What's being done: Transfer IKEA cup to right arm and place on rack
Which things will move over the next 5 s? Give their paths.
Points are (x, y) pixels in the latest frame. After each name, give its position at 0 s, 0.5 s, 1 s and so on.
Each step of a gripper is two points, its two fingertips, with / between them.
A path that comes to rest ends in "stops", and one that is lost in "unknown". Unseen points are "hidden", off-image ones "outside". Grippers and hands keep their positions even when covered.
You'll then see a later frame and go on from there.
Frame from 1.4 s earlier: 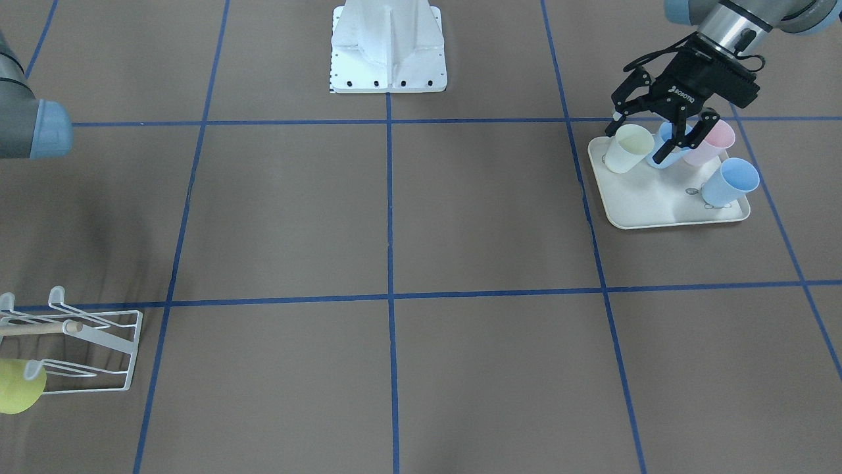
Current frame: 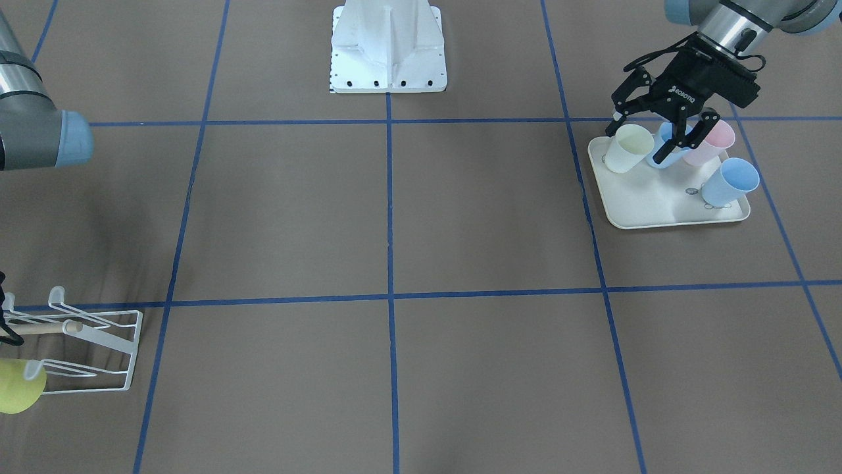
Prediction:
robot's left gripper: (653, 160)/(609, 135) (653, 161)/(609, 136) (653, 161)/(609, 136) (653, 161)/(609, 136) (653, 160)/(609, 135) (674, 159)/(629, 135) (705, 167)/(657, 147) (737, 173)/(689, 156) (783, 185)/(735, 168) (791, 189)/(744, 174) (775, 192)/(748, 183)
robot's right gripper: outside outside outside outside outside outside (27, 297)/outside (148, 234)/(95, 271) (203, 206)/(155, 242) stops

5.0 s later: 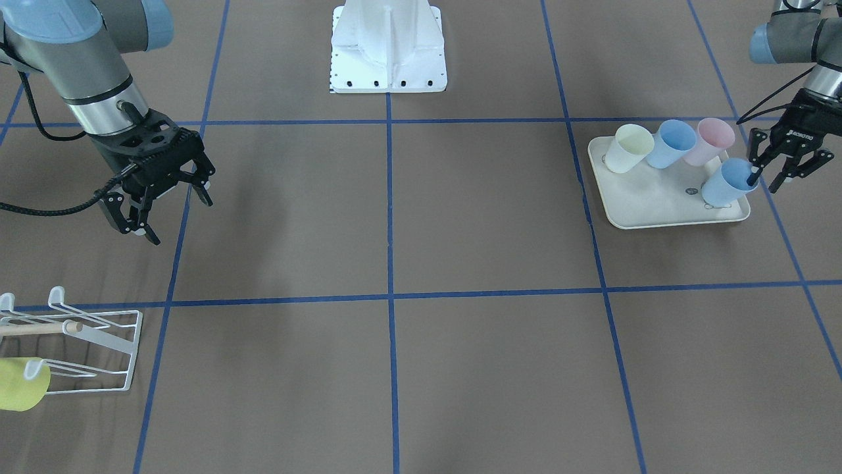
light blue cup: (729, 183) (740, 181) (750, 179) (721, 166) (637, 137) (554, 109) (492, 92) (447, 84) (430, 80) (418, 77) (412, 84)
robot's left gripper: (775, 192)/(748, 183) (754, 186)/(753, 185) (779, 187)/(777, 187) (783, 166)/(782, 165) (723, 117)/(722, 116) (605, 111)/(604, 110) (507, 108)/(506, 107) (472, 100)/(472, 100) (452, 94)/(451, 93) (441, 93)/(441, 92) (436, 107)/(436, 107)
robot's right gripper: (206, 205)/(159, 240) (206, 205)/(159, 240) (215, 203)/(169, 239) (257, 192)/(217, 230) (313, 179)/(284, 218) (371, 145)/(348, 183) (400, 105)/(382, 145) (404, 84)/(388, 125) stops

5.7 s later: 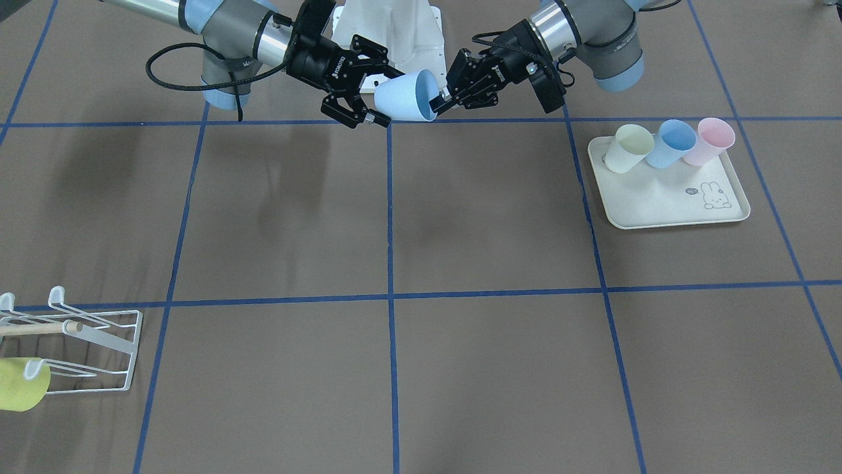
light blue cup: (407, 96) (405, 96) (404, 96) (392, 111) (339, 168) (258, 252) (155, 295) (48, 332) (4, 352) (9, 360) (14, 367)
robot's left gripper: (433, 110)/(432, 109) (432, 109)/(432, 109) (437, 112)/(425, 99) (481, 134)/(456, 105) (593, 167)/(561, 140) (696, 167)/(656, 137) (706, 168)/(666, 139) stops
robot's right gripper: (406, 80)/(390, 120) (406, 83)/(392, 117) (405, 87)/(393, 117) (388, 107)/(373, 136) (334, 184)/(313, 207) (262, 243)/(235, 263) (140, 284)/(107, 307) outside outside outside outside

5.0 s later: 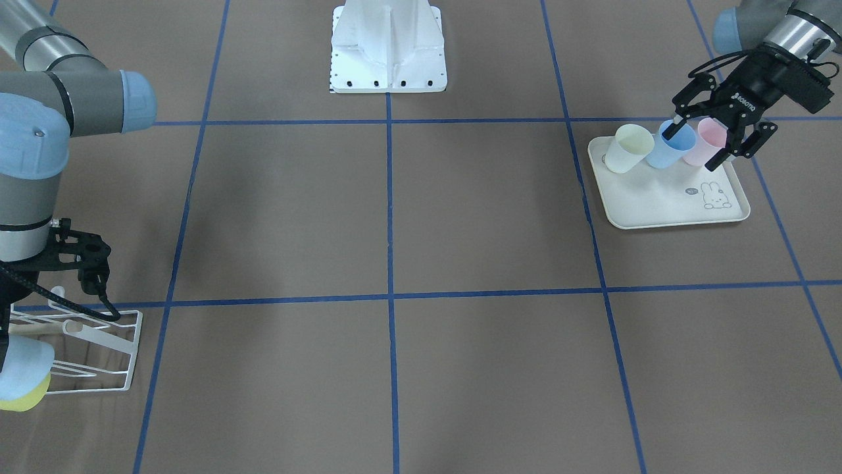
light blue cup: (14, 367) (22, 367) (30, 366) (52, 372) stops
robot's left gripper: (706, 168)/(665, 139) (705, 168)/(665, 139) (705, 168)/(665, 139) (705, 168)/(665, 139) (706, 168)/(666, 139) (710, 167)/(669, 139) (728, 166)/(684, 142) (731, 158)/(687, 137) (715, 154)/(673, 136) (717, 150)/(675, 133) (701, 152)/(682, 144)
robot's right gripper: outside outside (2, 340)/(5, 377) (5, 335)/(8, 378) (14, 329)/(15, 380) (87, 304)/(62, 351) (174, 276)/(124, 316) (250, 228)/(195, 265) (274, 215)/(221, 251) stops

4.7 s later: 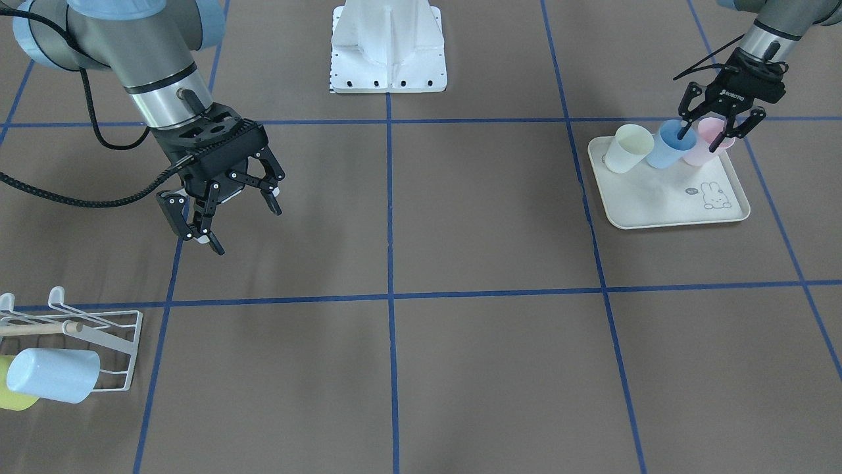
light blue cup: (670, 144) (671, 148) (671, 152) (667, 155) (633, 156) (567, 141) (457, 105) (397, 103) (378, 116) (373, 117) (372, 120)
robot's left gripper: (716, 150)/(677, 135) (694, 153)/(682, 148) (683, 154)/(682, 153) (713, 171)/(712, 170) (695, 173)/(694, 172) (601, 146)/(600, 145) (478, 107)/(477, 106) (420, 114)/(419, 113) (406, 124)/(405, 124) (399, 125)/(399, 125) (395, 125)/(394, 124)
robot's right gripper: (274, 214)/(222, 250) (275, 214)/(223, 250) (277, 213)/(225, 249) (293, 207)/(246, 242) (324, 199)/(285, 236) (339, 207)/(307, 248) (341, 197)/(316, 239) (356, 164)/(336, 206) (364, 134)/(350, 173) (368, 121)/(354, 160) (371, 117)/(357, 157)

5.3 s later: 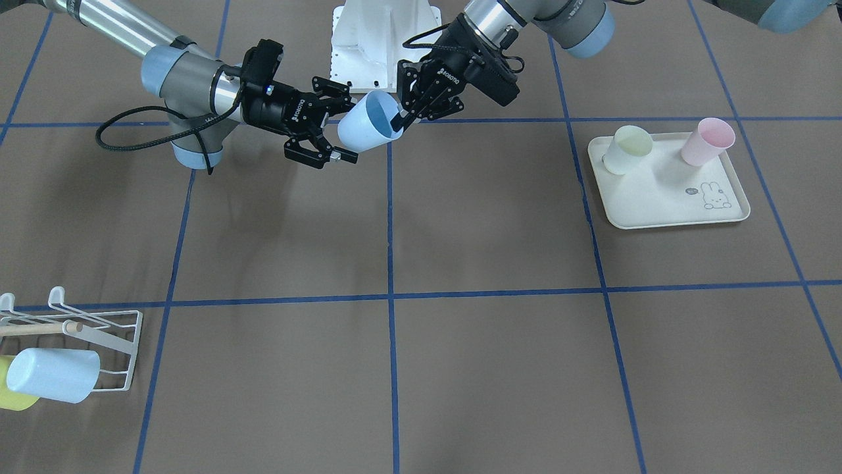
light blue cup: (371, 121) (371, 121) (371, 122) (371, 123) (357, 143) (331, 176) (306, 210) (252, 218) (163, 225) (68, 234) (0, 241)
robot's left gripper: (397, 129)/(396, 128) (396, 129)/(395, 129) (397, 130)/(396, 130) (398, 132)/(397, 132) (416, 139)/(390, 124) (483, 151)/(438, 130) (596, 172)/(545, 155) (695, 184)/(637, 171) (751, 180)/(689, 166) stops
robot's right gripper: (371, 116)/(357, 156) (371, 117)/(358, 156) (373, 119)/(360, 155) (373, 120)/(362, 153) (367, 125)/(356, 156) (337, 168)/(319, 198) (307, 210)/(284, 238) (256, 201)/(228, 225) (124, 226)/(94, 246) outside outside

